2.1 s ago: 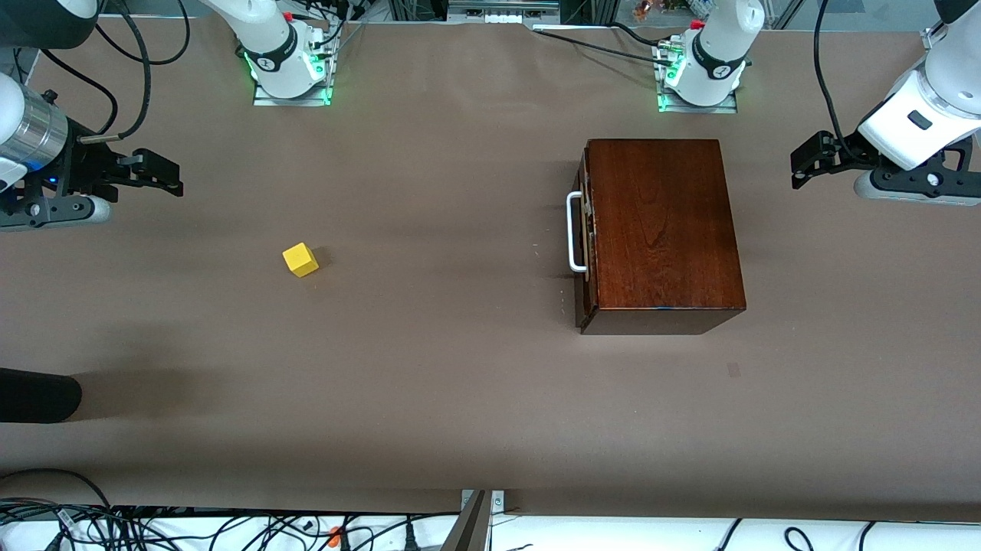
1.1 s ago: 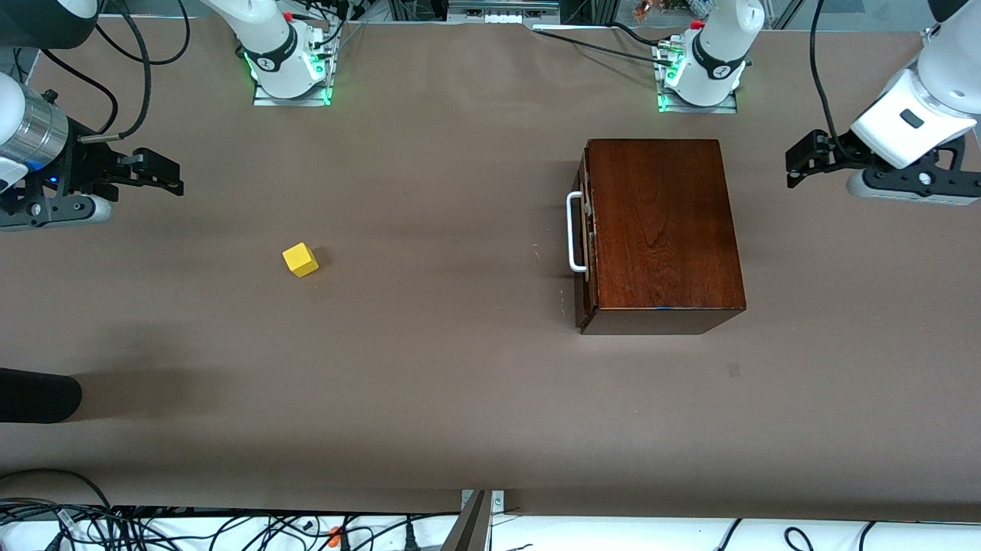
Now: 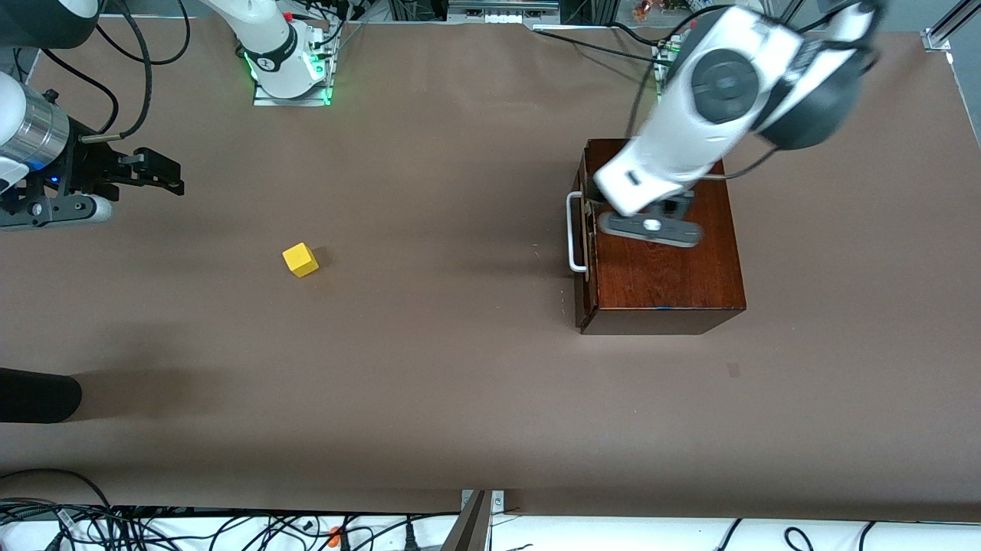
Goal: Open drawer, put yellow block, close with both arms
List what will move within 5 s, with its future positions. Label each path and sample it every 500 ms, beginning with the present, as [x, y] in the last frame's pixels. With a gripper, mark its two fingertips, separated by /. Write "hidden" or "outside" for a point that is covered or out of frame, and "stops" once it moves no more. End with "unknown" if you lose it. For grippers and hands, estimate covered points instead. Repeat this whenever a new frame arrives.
wooden drawer with white handle: [647, 233] [647, 233] [647, 233] [647, 233] [647, 233] [647, 233] [643, 233] [625, 233] [615, 233] [609, 233] [603, 233]
robot's left gripper: [600, 206]/[653, 215] [541, 199]/[588, 207] [536, 215]/[580, 220] [539, 219]/[582, 223] [536, 223]/[578, 225] [532, 227]/[573, 228] [525, 229]/[567, 229] [509, 228]/[550, 228] [493, 229]/[535, 229] [490, 228]/[532, 228] [482, 228]/[525, 227]

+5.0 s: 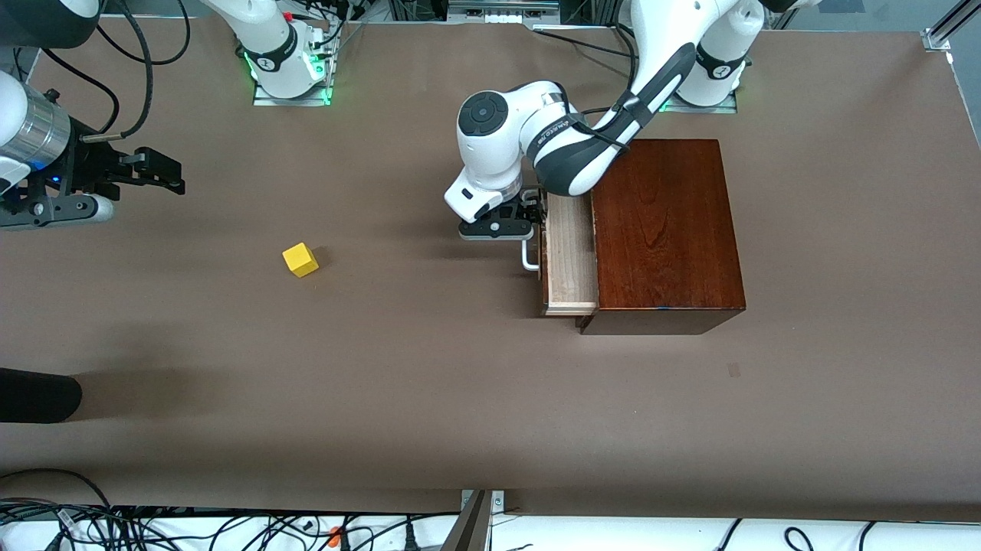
robot's left gripper: [482, 228]/[525, 227] [480, 220]/[522, 223] [502, 206]/[550, 210] [615, 231]/[674, 230] [754, 237]/[819, 242] [810, 222]/[878, 231] [806, 193]/[870, 198] [805, 181]/[868, 187] stops

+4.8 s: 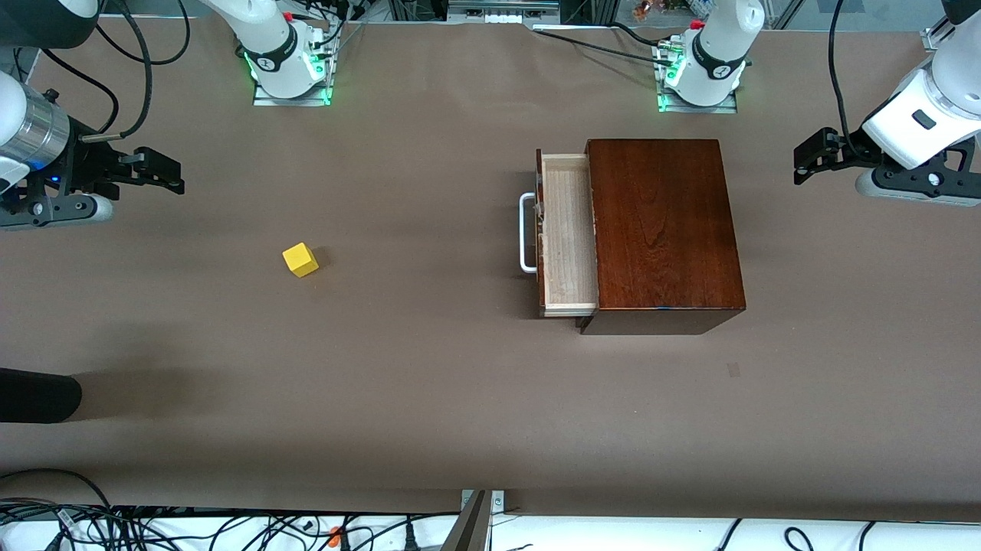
robot's right gripper: [120, 194]/[180, 188] [119, 193]/[178, 188] [120, 193]/[179, 187] [127, 196]/[186, 190] [129, 199]/[189, 192] [144, 209]/[202, 202] [217, 262]/[264, 248] [261, 265]/[301, 252] [271, 263]/[308, 249] [278, 266]/[313, 252] [291, 268]/[312, 258]

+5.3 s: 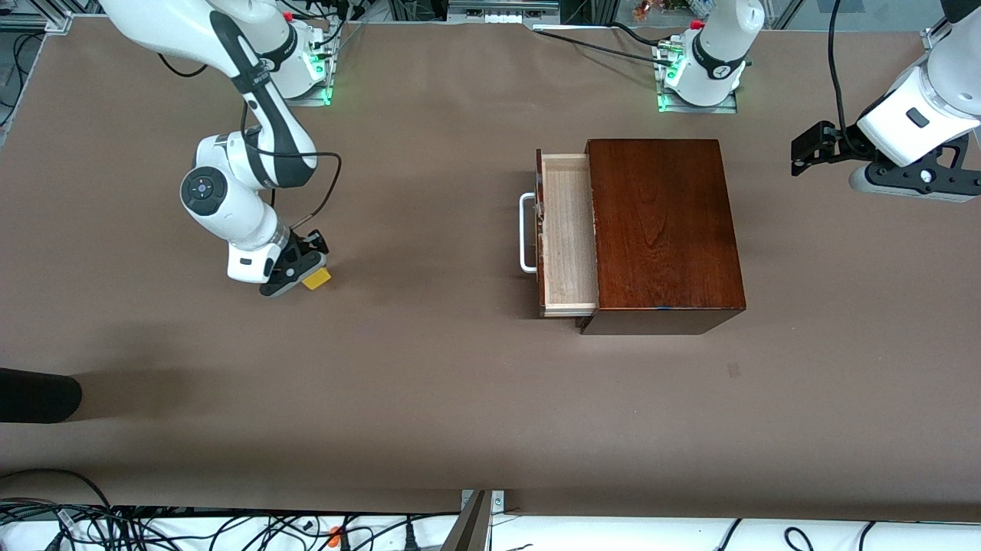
yellow block: [313, 274] [352, 275] [423, 246] [523, 221] [552, 197] [559, 199] [559, 205] stops
robot's left gripper: [796, 170]/[859, 177] [796, 170]/[858, 177] [795, 169]/[858, 176] [795, 169]/[858, 176] [795, 168]/[858, 176] [795, 168]/[858, 176] [795, 168]/[858, 176] [796, 167]/[858, 174] [792, 164]/[855, 172] [786, 163]/[849, 172] [711, 171]/[768, 189]
robot's right gripper: [299, 277]/[319, 264] [335, 280]/[354, 261] [408, 253]/[423, 229] [511, 233]/[520, 209] [551, 202]/[555, 179] [560, 207]/[563, 185] [558, 215]/[560, 194] [555, 220]/[557, 194] [550, 217]/[556, 177] [434, 255]/[462, 211] [367, 263]/[413, 227]

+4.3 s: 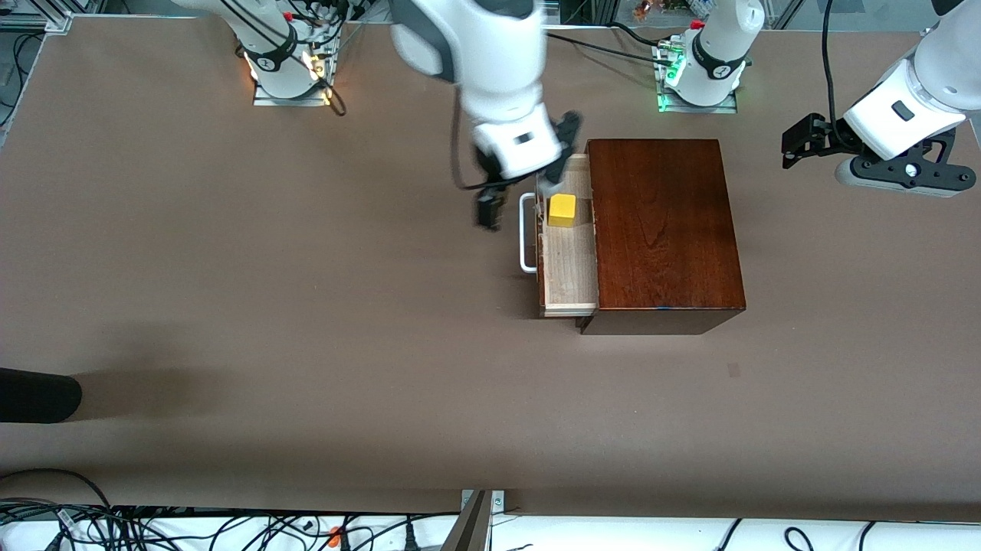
wooden drawer with white handle: [599, 233] [599, 233] [599, 233] [599, 233] [599, 233] [599, 233] [603, 233] [622, 233] [641, 233] stops
robot's left gripper: [787, 163]/[850, 171] [756, 166]/[817, 179] [673, 186]/[724, 211] [598, 192]/[634, 231] [500, 187]/[511, 233] [499, 197]/[493, 238] [515, 205]/[508, 245] [537, 207]/[533, 248] [555, 216]/[554, 258] [562, 216]/[562, 259] [563, 213]/[564, 256]
robot's right gripper: [492, 228]/[510, 185] [392, 268]/[430, 228] [291, 259]/[345, 230] [177, 231]/[230, 216] [147, 205]/[207, 193] [132, 198]/[192, 189] [109, 194]/[172, 187] stops

